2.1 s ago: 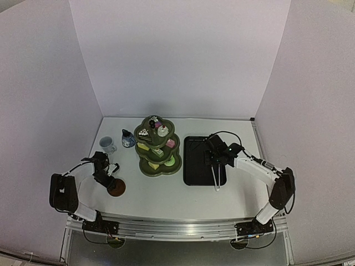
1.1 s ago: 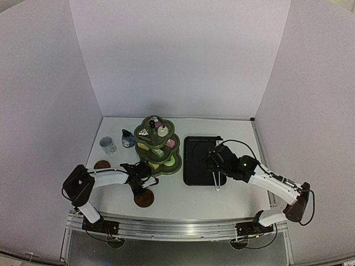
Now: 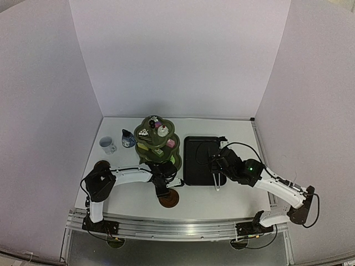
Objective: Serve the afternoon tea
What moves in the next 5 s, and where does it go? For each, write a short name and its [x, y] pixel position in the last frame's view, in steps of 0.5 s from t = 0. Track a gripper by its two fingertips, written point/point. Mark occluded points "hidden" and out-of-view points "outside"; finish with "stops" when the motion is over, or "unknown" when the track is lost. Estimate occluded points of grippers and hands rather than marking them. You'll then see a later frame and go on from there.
brown wooden coaster: [102, 168] [102, 168] [102, 168] [102, 169] [109, 175] [123, 187] [135, 197] [138, 196] stops
left gripper: [164, 197]/[162, 195] [150, 185]/[149, 182] [131, 180]/[129, 177] [112, 175]/[110, 172] [110, 179]/[108, 177] [123, 191]/[121, 189] [134, 202]/[133, 199] [137, 201]/[135, 198] [140, 192]/[137, 189] [123, 167]/[117, 165] [121, 133]/[117, 132]
right gripper: [212, 171]/[212, 159] [208, 172]/[208, 160] [206, 171]/[206, 159] [204, 170]/[203, 158] [204, 170]/[203, 158] [205, 170]/[204, 158] [206, 171]/[205, 158] [206, 171]/[205, 158] [205, 171]/[204, 158] stops

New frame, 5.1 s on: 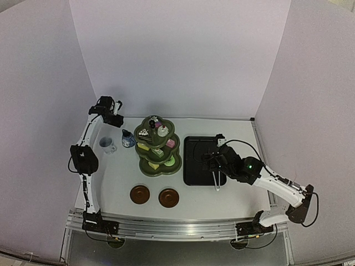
blue patterned pitcher: [128, 139] [128, 139] [128, 139] [128, 139] [128, 139] [126, 139] [114, 137] [112, 159] [116, 170] [118, 170] [120, 168]
left gripper: [121, 126]/[117, 125] [123, 129]/[119, 129] [126, 133]/[122, 133] [127, 135]/[123, 135] [126, 135]/[123, 136] [124, 135]/[121, 135] [113, 132]/[110, 135] [111, 153]/[109, 156] [117, 163]/[115, 167] [119, 163]/[116, 166] [121, 161]/[117, 165]
right gripper: [203, 169]/[202, 157] [202, 169]/[201, 157] [200, 170]/[199, 157] [200, 170]/[199, 157] [200, 170]/[199, 157] [200, 169]/[199, 157] [190, 170]/[183, 159] [145, 186]/[138, 175] [122, 185]/[116, 174] [123, 181]/[119, 173] [124, 178]/[121, 173]

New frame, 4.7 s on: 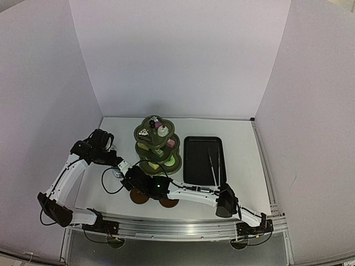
blue patterned pitcher: [119, 168] [124, 170] [143, 178] [160, 185] [170, 192] [170, 194] [169, 194] [169, 195] stops
left gripper: [120, 161]/[117, 165] [121, 160]/[118, 164] [122, 155]/[119, 159] [122, 154]/[119, 157] [122, 162]/[120, 164] [122, 165]/[120, 167] stops
right gripper: [124, 180]/[120, 172] [128, 177]/[126, 174] [150, 180]/[149, 177] [169, 184]/[168, 180] [179, 190]/[179, 186] [179, 192]/[179, 189] [177, 193]/[177, 190] [177, 195]/[177, 191] [177, 196]/[177, 193] stops

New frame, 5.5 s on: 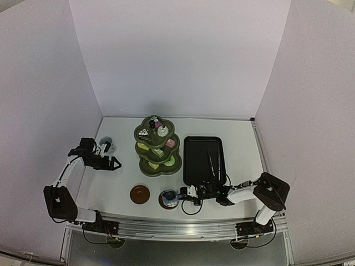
light blue mug: [108, 145] [108, 145] [108, 145] [108, 145] [108, 145] [108, 145] [108, 145] [108, 145] [108, 148] [119, 163] [131, 179]
left gripper: [121, 165]/[120, 167] [121, 165]/[120, 167] [121, 165]/[120, 167] [121, 164]/[120, 166] [121, 162]/[119, 164] [114, 148]/[112, 152] [109, 143]/[106, 146] [107, 142]/[103, 143] [105, 145]/[102, 145] [114, 161]/[110, 162] [126, 177]/[122, 178]
right gripper: [179, 198]/[179, 195] [178, 198]/[178, 195] [178, 198]/[178, 194] [179, 199]/[178, 192] [181, 202]/[178, 186] [177, 186]/[180, 165] [175, 177]/[181, 155] [174, 173]/[182, 150] [174, 171]/[182, 148] [176, 171]/[186, 147] [179, 171]/[190, 148]

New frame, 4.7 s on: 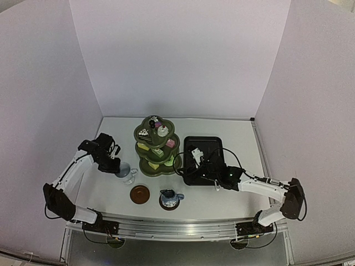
light blue mug: [125, 172] [134, 183] [137, 188] [137, 190] [139, 193] stops
left gripper: [120, 170]/[116, 172] [129, 181]/[126, 183] [133, 186]/[129, 188] [132, 190]/[129, 191] [133, 193]/[130, 194] [134, 193]/[131, 194] [135, 192]/[131, 194] [136, 191]/[133, 193] [136, 191]/[132, 193] [137, 191]/[132, 193] [137, 183]/[131, 187]
right gripper: [178, 171]/[189, 147] [180, 171]/[191, 148] [183, 172]/[194, 150] [187, 175]/[198, 152] [187, 175]/[198, 152] [186, 176]/[196, 152] [185, 176]/[195, 152] [185, 176]/[195, 152] [185, 176]/[195, 152] [185, 176]/[195, 152] [189, 173]/[197, 151]

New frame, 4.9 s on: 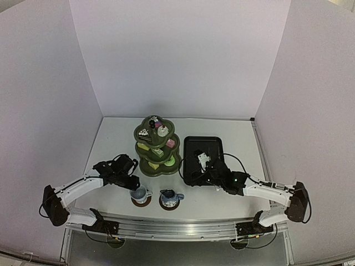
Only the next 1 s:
left gripper: [139, 187]/[133, 190] [120, 160]/[117, 167] [106, 170]/[100, 159]
right gripper: [185, 176]/[195, 152] [214, 155]/[214, 144] [239, 175]/[240, 162]

